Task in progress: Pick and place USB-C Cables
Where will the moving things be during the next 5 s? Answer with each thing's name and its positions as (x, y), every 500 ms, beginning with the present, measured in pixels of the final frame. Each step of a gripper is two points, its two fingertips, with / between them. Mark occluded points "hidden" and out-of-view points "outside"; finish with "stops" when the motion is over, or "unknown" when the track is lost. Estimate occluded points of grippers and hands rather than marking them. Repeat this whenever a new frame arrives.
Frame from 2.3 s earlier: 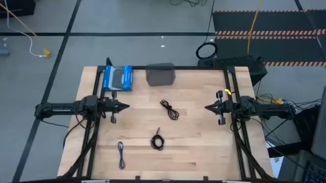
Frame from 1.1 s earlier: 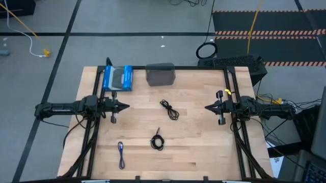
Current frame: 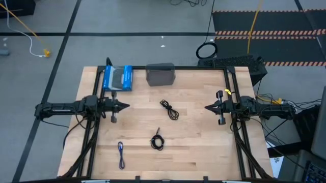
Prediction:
robot's left gripper: (130, 106)/(130, 106) (129, 104)/(129, 104) (124, 97)/(124, 97) (117, 90)/(117, 90) (115, 90)/(115, 91) (117, 90)/(117, 90) (117, 90)/(117, 90) (121, 97)/(121, 98) (140, 120)/(140, 122) (153, 136)/(151, 141) (156, 137)/(156, 145)
robot's right gripper: (205, 108)/(205, 108) (205, 108)/(205, 108) (205, 108)/(205, 108) (205, 108)/(205, 108) (205, 108)/(205, 108) (213, 96)/(213, 96) (212, 85)/(212, 85) (203, 87)/(203, 87) (193, 98)/(193, 98) (186, 106)/(186, 106) (186, 107)/(186, 107)

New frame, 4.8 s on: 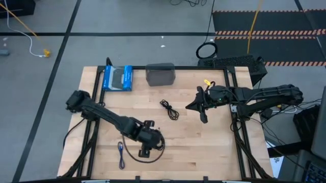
round coiled black cable: (157, 141) hidden hidden hidden hidden hidden hidden (152, 103) (154, 86) (154, 72) (154, 71)
robot's left gripper: (155, 139)/(154, 145) (157, 133)/(159, 143) (156, 132)/(159, 142) (154, 131)/(157, 141) (156, 134)/(157, 140) (156, 136)/(156, 138) (155, 127)/(155, 129) (153, 98)/(154, 100) (153, 75)/(154, 77) (150, 61)/(151, 63) (153, 63)/(154, 65)

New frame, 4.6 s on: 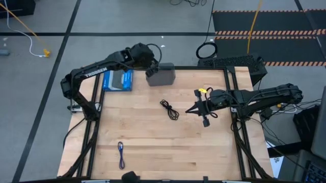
round coiled black cable: (154, 69) (155, 71) (155, 74) (156, 77) stops
robot's left gripper: (150, 59)/(151, 61) (154, 65)/(155, 67) (153, 69)/(154, 71) (155, 71)/(156, 73) (154, 72)/(155, 75) (154, 67)/(157, 71) (154, 80)/(156, 85) (151, 99)/(153, 104) (153, 100)/(155, 105) stops
robot's right gripper: (186, 112)/(186, 112) (186, 112)/(186, 112) (186, 112)/(186, 112) (187, 112)/(187, 112) (187, 112)/(187, 112) (186, 108)/(186, 108) (184, 101)/(184, 101) (177, 105)/(177, 105) (174, 111)/(174, 110) stops

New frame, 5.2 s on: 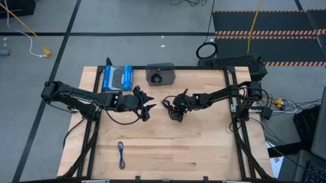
figure-eight bundled black cable: (170, 110) (170, 109) (169, 106) (168, 82) (166, 66) (161, 69) (161, 70) (160, 72) (161, 75) stops
robot's left gripper: (154, 99)/(156, 104) (154, 99)/(156, 104) (157, 96)/(159, 102) (154, 88)/(156, 93) (145, 89)/(148, 94) (145, 89)/(148, 95) stops
robot's right gripper: (172, 112)/(174, 109) (173, 112)/(174, 109) (172, 106)/(172, 105) (172, 83)/(173, 83) (173, 64)/(173, 63) (167, 69)/(167, 68) (166, 71)/(166, 70) (165, 72)/(165, 71) (167, 74)/(167, 74) (166, 75)/(167, 73) (171, 77)/(172, 73)

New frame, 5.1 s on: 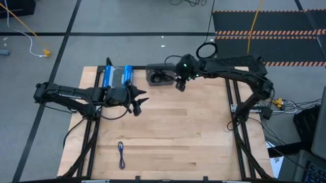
robot's left gripper: (147, 92)/(149, 98) (143, 100)/(145, 106) (135, 100)/(136, 106) (121, 104)/(122, 110) (116, 119)/(116, 125) (107, 140)/(108, 147) (104, 148)/(109, 153) (108, 150)/(114, 152) (116, 158)/(122, 159) (119, 159)/(125, 160) (119, 159)/(124, 160)
robot's right gripper: (173, 80)/(175, 76) (185, 99)/(186, 95) (192, 110)/(192, 105) (192, 114)/(192, 109) (191, 113)/(191, 108) (191, 113)/(191, 108) (190, 112)/(190, 107) (188, 109)/(189, 103) (186, 115)/(186, 109) (185, 116)/(185, 110) (186, 118)/(185, 112)

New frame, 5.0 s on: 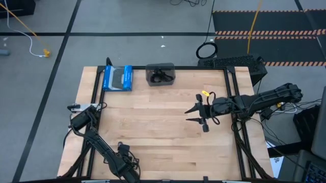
bundled blue cable: (121, 155) (125, 155) (132, 142) (143, 114) (148, 89) (153, 73) (157, 61) (160, 68) (161, 72) (161, 73) (161, 75)
robot's left gripper: (119, 159)/(124, 160) (122, 158)/(123, 159) (129, 145)/(130, 146) (140, 116)/(141, 117) (145, 89)/(145, 90) (153, 71)/(153, 72) (155, 61)/(156, 62) (160, 66)/(160, 67) (159, 69)/(159, 70) (157, 74)/(158, 75) (157, 76)/(158, 77)
robot's right gripper: (186, 118)/(185, 112) (186, 118)/(185, 112) (188, 119)/(187, 114) (188, 121)/(187, 115) (187, 115)/(187, 110) (187, 116)/(187, 110) (186, 116)/(186, 111) (185, 115)/(185, 110) (184, 109)/(185, 104) (184, 106)/(185, 101) (184, 106)/(185, 101)

